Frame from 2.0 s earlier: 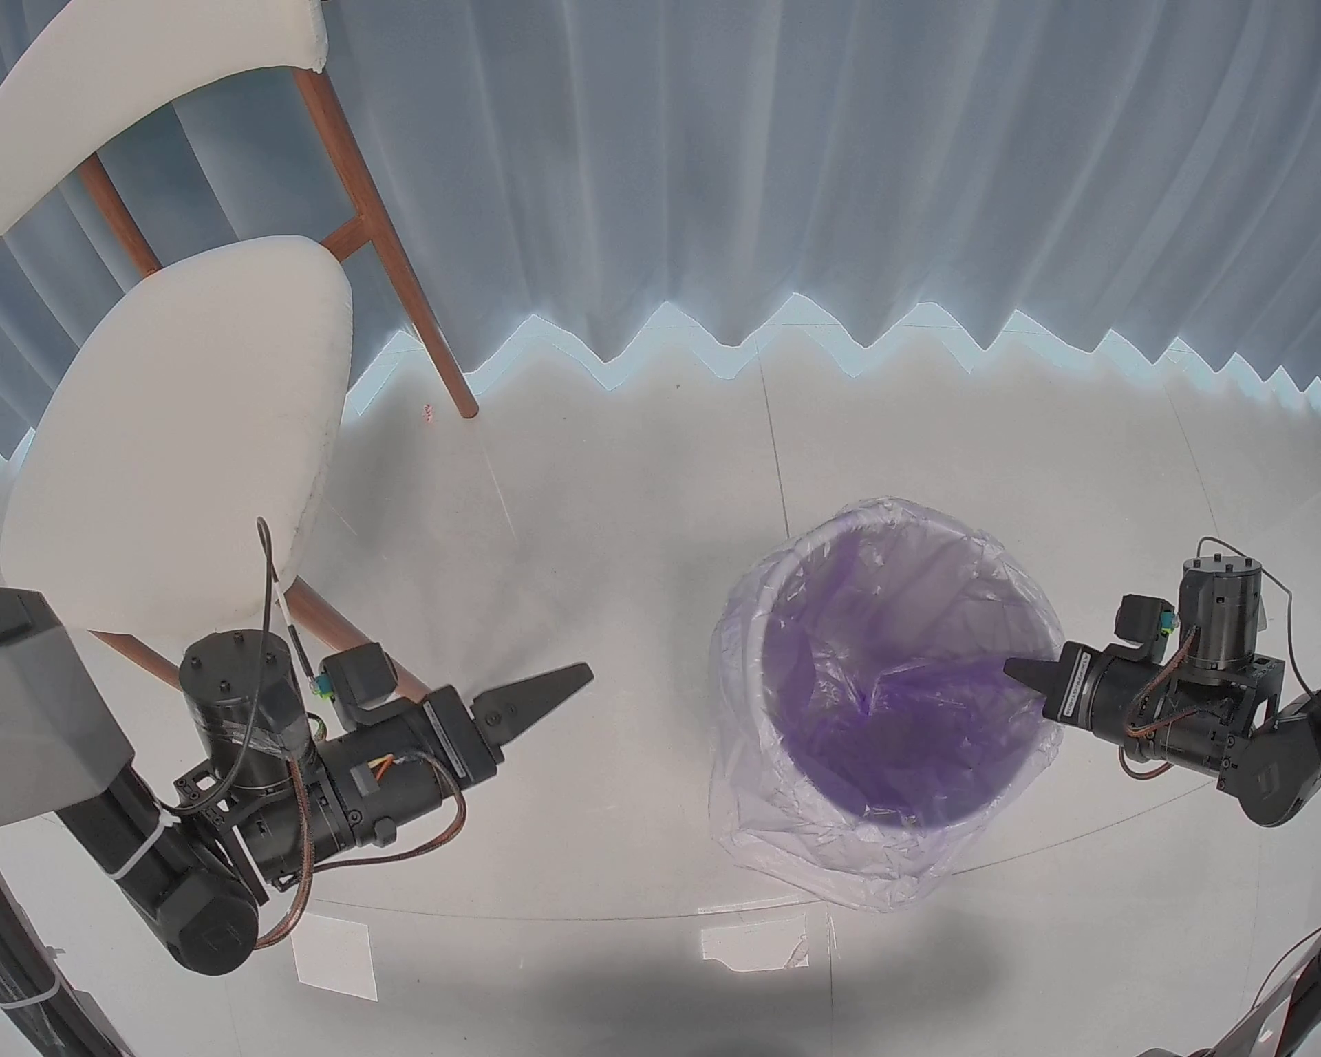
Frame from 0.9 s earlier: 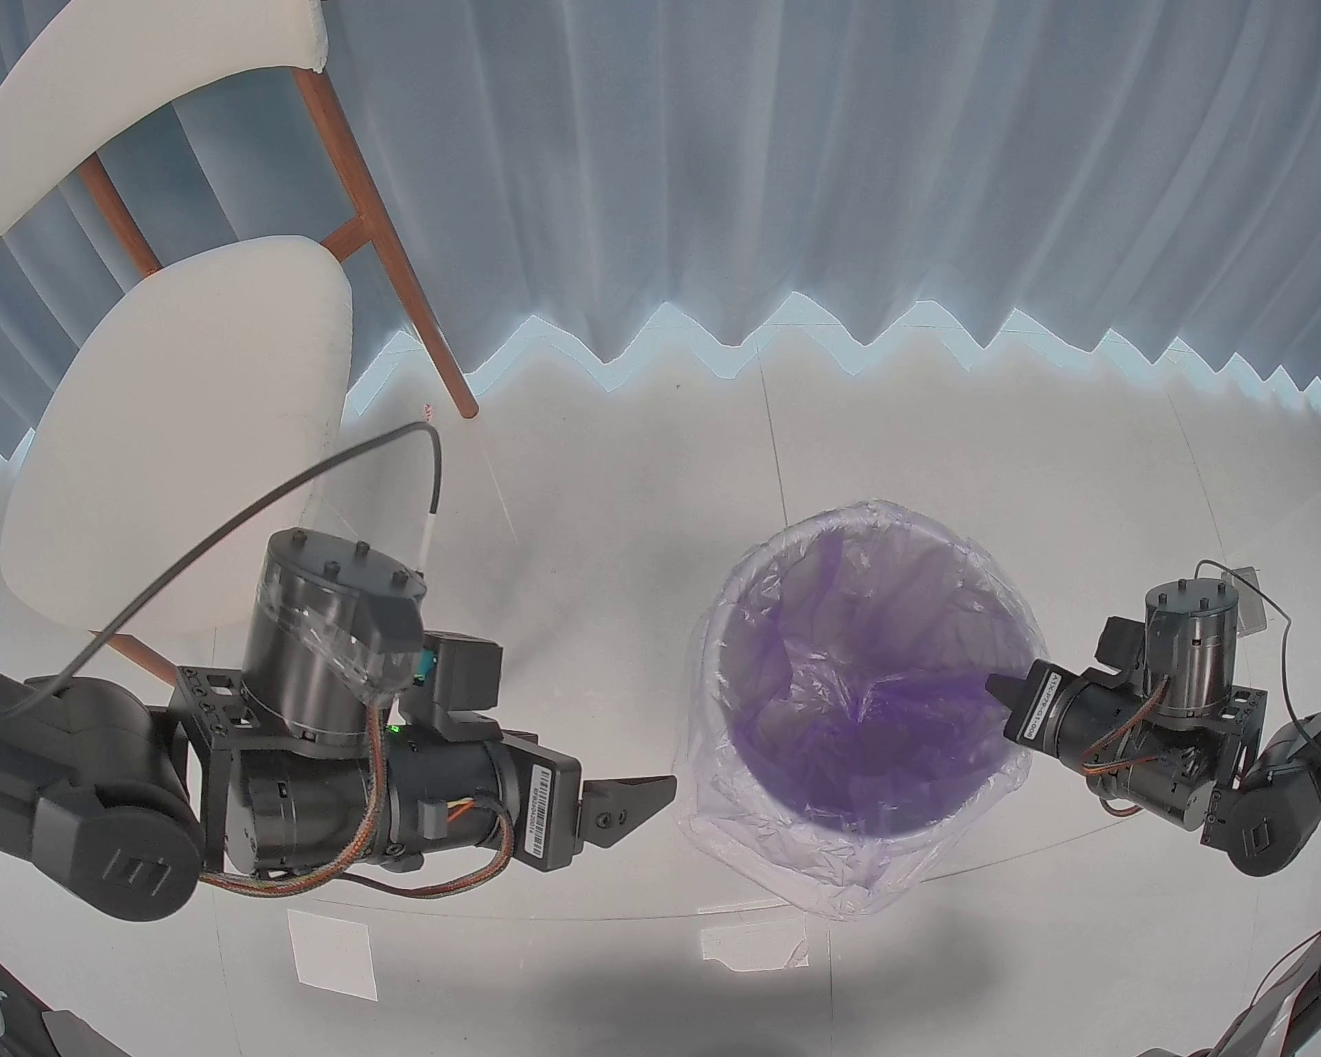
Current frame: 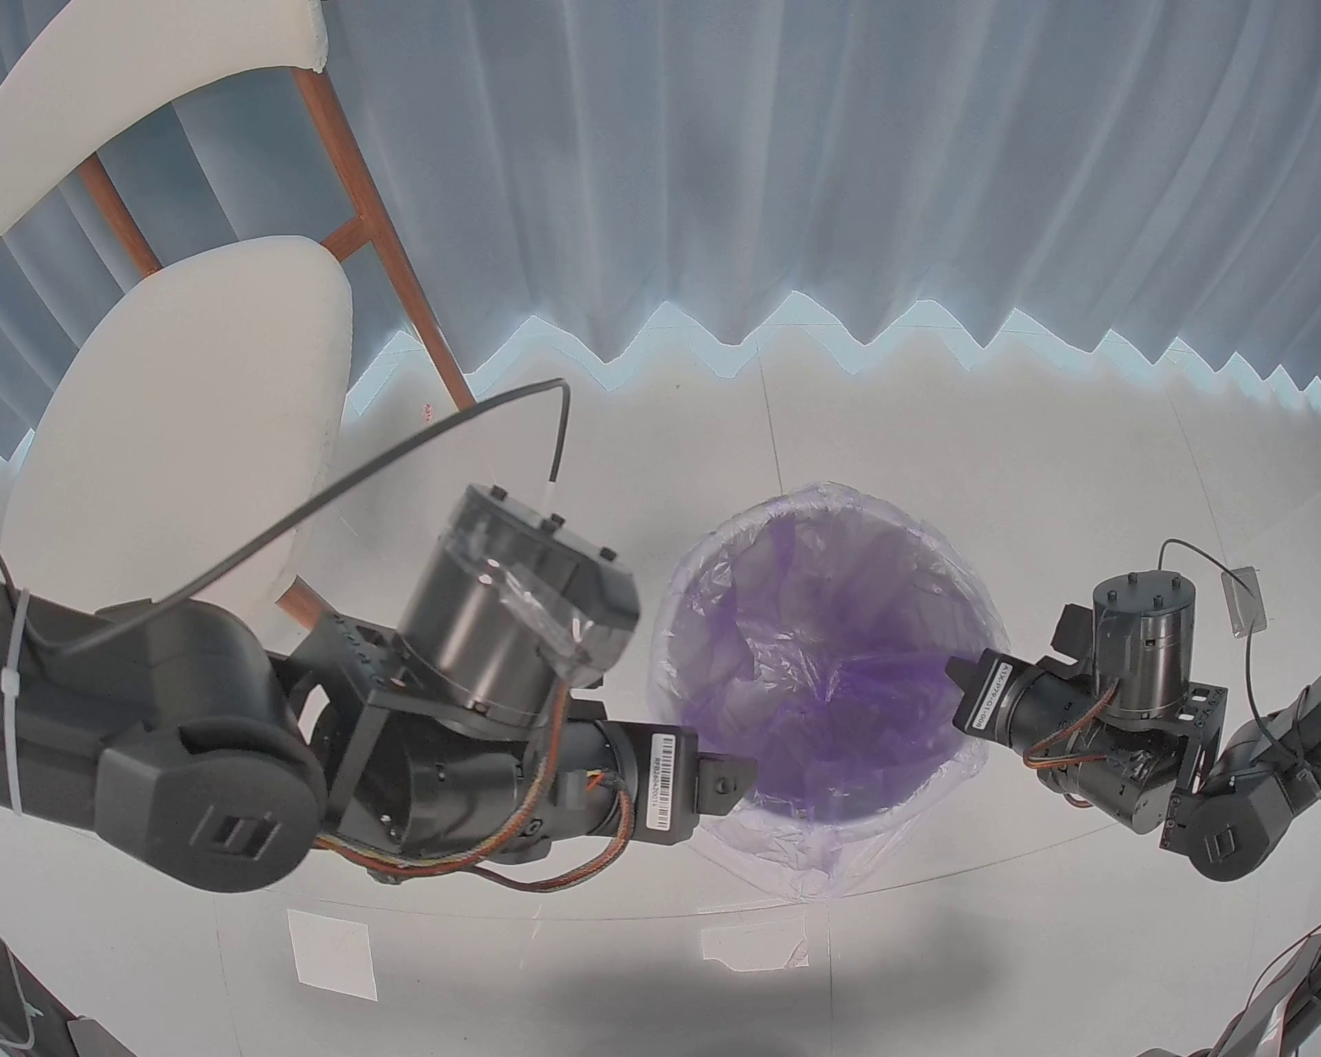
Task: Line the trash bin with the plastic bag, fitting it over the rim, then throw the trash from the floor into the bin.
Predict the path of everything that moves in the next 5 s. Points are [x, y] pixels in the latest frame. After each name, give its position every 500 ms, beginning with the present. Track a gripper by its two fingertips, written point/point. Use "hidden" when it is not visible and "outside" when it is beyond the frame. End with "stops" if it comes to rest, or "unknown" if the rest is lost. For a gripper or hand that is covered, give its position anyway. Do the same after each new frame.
round trash bin: [824, 667] [801, 632] [799, 626] [802, 618] [799, 647] [779, 683] [750, 705] [720, 728] [718, 737] stops
purple plastic bag: [822, 685] [797, 646] [795, 642] [798, 636] [794, 664] [774, 694] [747, 713] [720, 731] stops
robot's left gripper: [597, 758]/[748, 774] [611, 789]/[751, 748] [650, 752]/[774, 688] [692, 721]/[709, 712] [681, 720]/[695, 713] [620, 728]/[635, 721] [590, 731]/[606, 731] [552, 696]/[567, 697] stops
robot's right gripper: [955, 668]/[966, 672] [930, 632]/[942, 638] [923, 630]/[934, 636] [922, 628]/[934, 633] [897, 620]/[982, 665] [998, 663]/[1065, 711] [1073, 627]/[1111, 694] [1025, 691]/[1052, 748] [965, 671]/[996, 722] [930, 660]/[970, 713] [910, 648]/[951, 699]

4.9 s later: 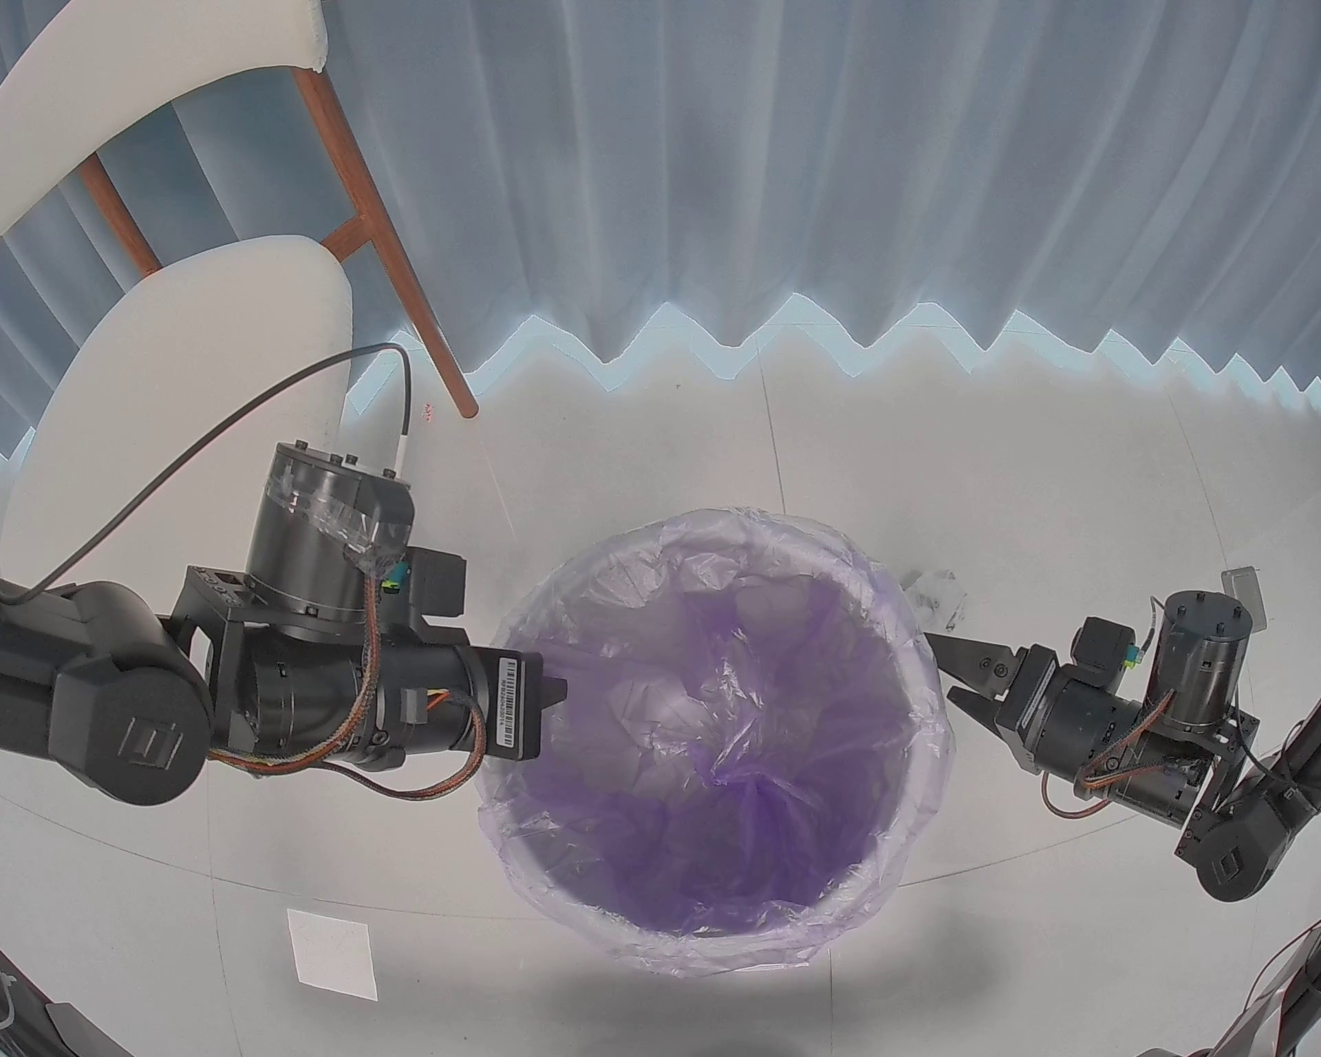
round trash bin: [714, 737] [724, 744] [725, 744] [728, 738] [700, 716] [703, 642] [716, 597] [720, 607] [720, 616] stops
purple plastic bag: [714, 739] [722, 746] [723, 748] [724, 742] [698, 723] [699, 653] [713, 607] [718, 616] [718, 624] [712, 636] [709, 637]
robot's left gripper: [550, 690]/[565, 692] [560, 693]/[576, 695] [562, 689]/[578, 691] [562, 681]/[578, 683] [540, 668]/[555, 669] [561, 615]/[574, 612] [596, 577]/[607, 573] [602, 598]/[614, 594] [603, 608]/[615, 604] [563, 623]/[654, 592] [522, 584]/[623, 546]
robot's right gripper: [913, 648]/[954, 700] [904, 673]/[928, 701] [917, 679]/[920, 682] [905, 689]/[911, 697] [950, 674]/[990, 726] [1047, 618]/[1081, 684] [1071, 611]/[1105, 678] [1077, 603]/[1110, 671] [1079, 605]/[1112, 674] [1081, 609]/[1114, 677] [1077, 637]/[1113, 701]

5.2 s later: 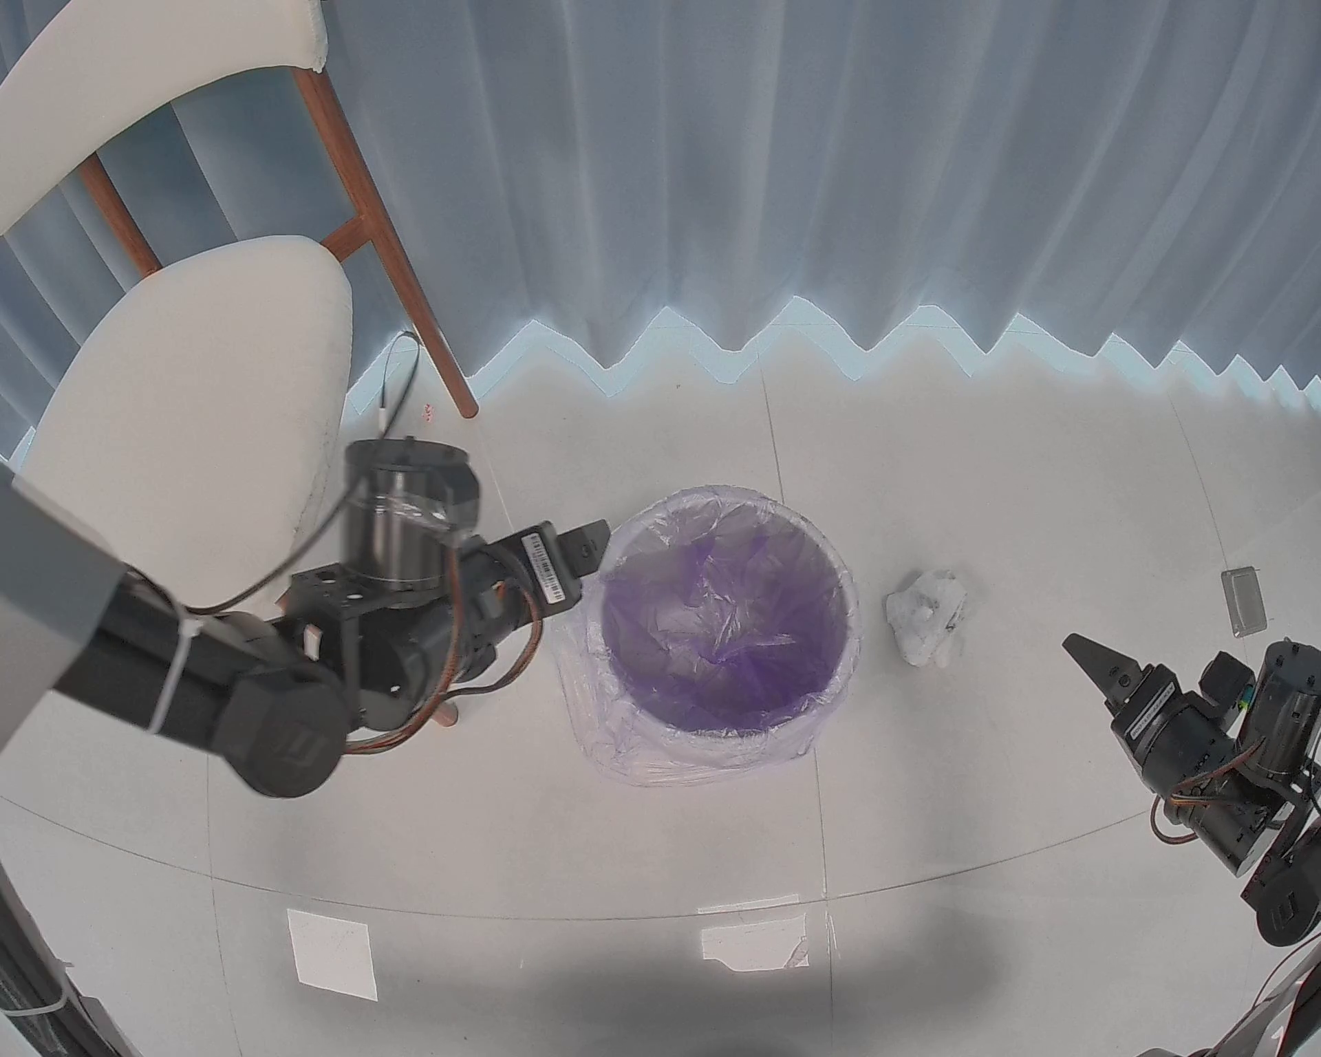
round trash bin: [722, 626] [722, 626] [722, 626] [722, 632] [722, 657] [720, 698] stops
purple plastic bag: [708, 638] [708, 638] [708, 638] [708, 644] [708, 665] [708, 706] stops
crumpled white tissue: [927, 617] [927, 617] [927, 617] [928, 622] [931, 640] [935, 669] [935, 671] [935, 671] [936, 671] [941, 669] [956, 654]
robot's left gripper: [493, 577]/[601, 535] [307, 506]/[413, 454] [143, 521]/[231, 464] [86, 610]/[165, 564] [67, 746]/[145, 723] [32, 788]/[108, 779] [42, 882]/[130, 911] [47, 887]/[135, 921] [43, 879]/[132, 918] [45, 882]/[133, 919] [65, 890]/[157, 939]
robot's right gripper: [1071, 647]/[1110, 707] [1052, 671]/[1113, 701] [1013, 667]/[1075, 692] [984, 684]/[1050, 698] [962, 685]/[1027, 696] [950, 687]/[1015, 695] [948, 673]/[1012, 681] [934, 659]/[997, 665] [934, 670]/[986, 673] [958, 671]/[963, 671] [971, 652]/[976, 653]

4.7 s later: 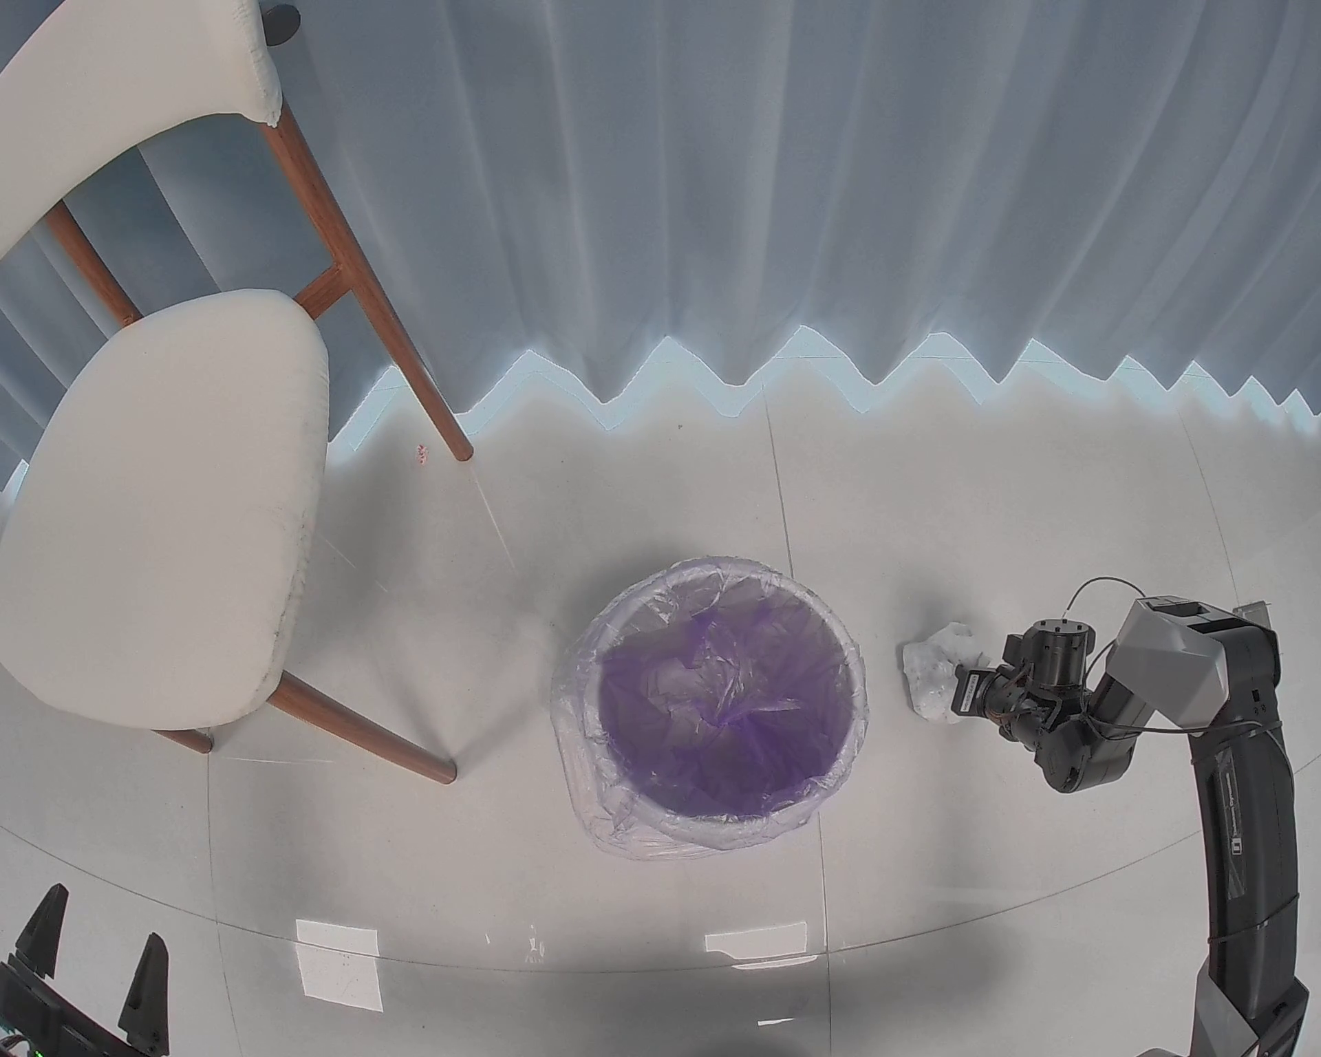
crumpled white tissue: [945, 671] [964, 642] [1005, 644] [1040, 685] [1030, 706] [916, 678] [791, 657] [741, 678] [716, 695] [722, 716] [731, 723]
robot's right gripper: [961, 672]/[966, 673] [981, 643]/[986, 643] [1022, 649]/[1027, 649] [1070, 701]/[1076, 701] [1069, 706]/[1075, 705] [945, 669]/[951, 665] [819, 656]/[827, 652] [766, 685]/[774, 681] [756, 693]/[764, 689] [720, 689]/[807, 651] [814, 646]/[906, 612]

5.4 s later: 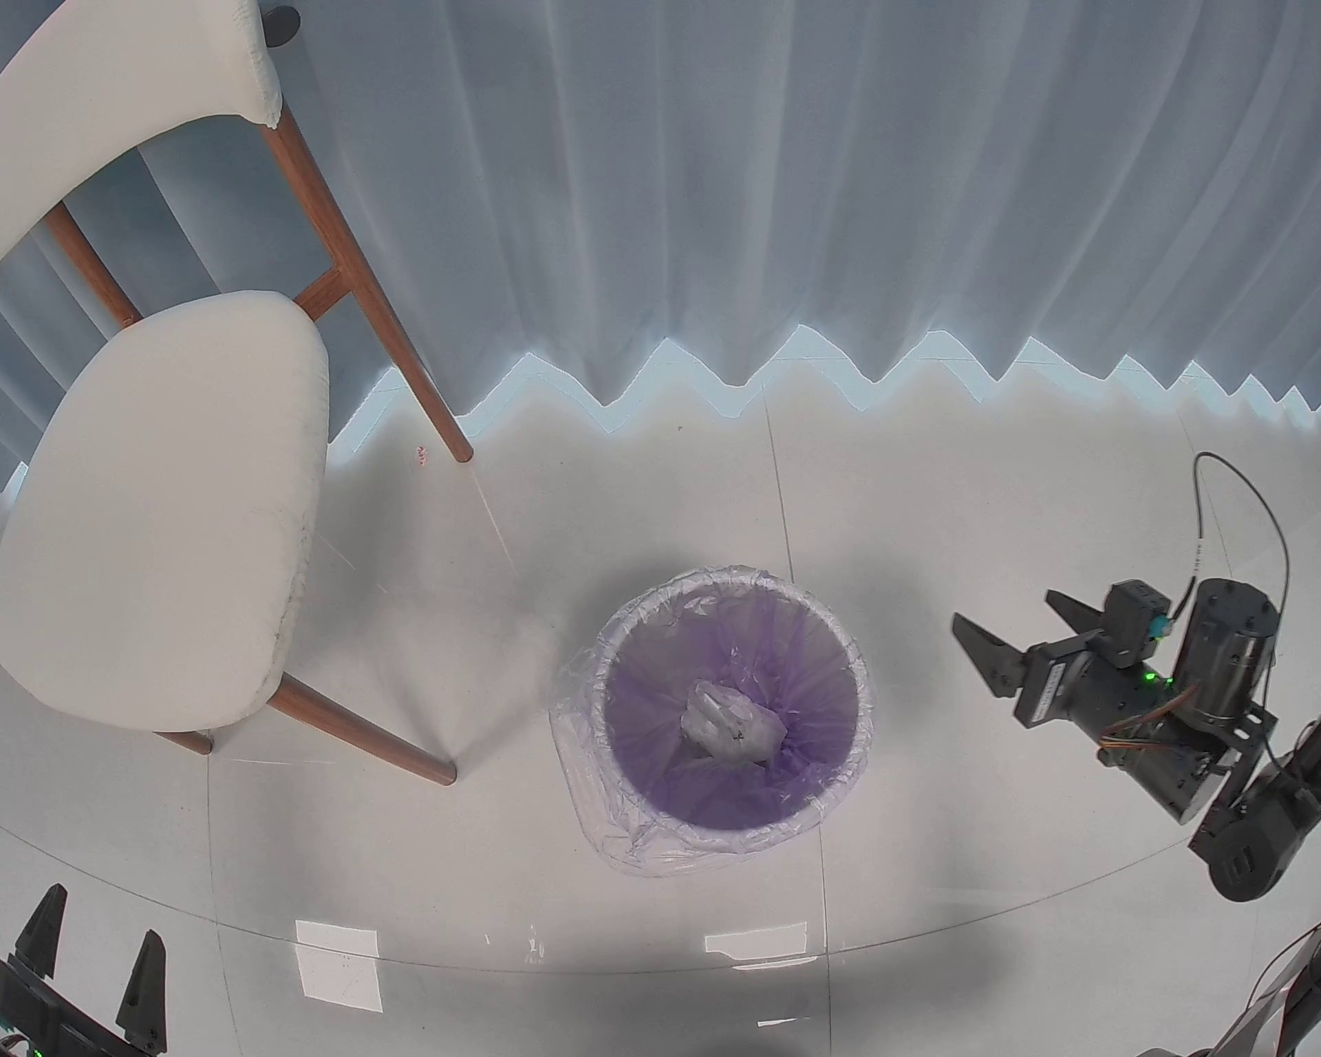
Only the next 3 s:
robot's right gripper: [961, 623]/[1051, 604] [1131, 643]/[1208, 634] [1215, 682]/[1288, 667] [1233, 855]/[1308, 816] [1268, 857]/outside [1252, 876]/outside [1255, 874]/outside

